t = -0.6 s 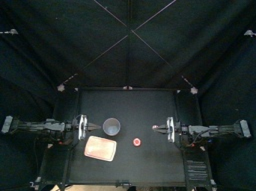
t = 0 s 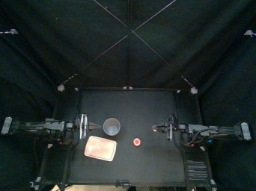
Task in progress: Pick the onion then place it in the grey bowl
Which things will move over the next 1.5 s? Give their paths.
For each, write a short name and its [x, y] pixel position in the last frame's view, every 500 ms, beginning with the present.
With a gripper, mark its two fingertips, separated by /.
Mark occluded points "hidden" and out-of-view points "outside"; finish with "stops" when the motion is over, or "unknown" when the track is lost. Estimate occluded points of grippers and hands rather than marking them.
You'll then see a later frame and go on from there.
right gripper: [152, 127]/[152, 129] [154, 120]/[152, 128] [155, 122]/[152, 129] [155, 124]/[152, 130]

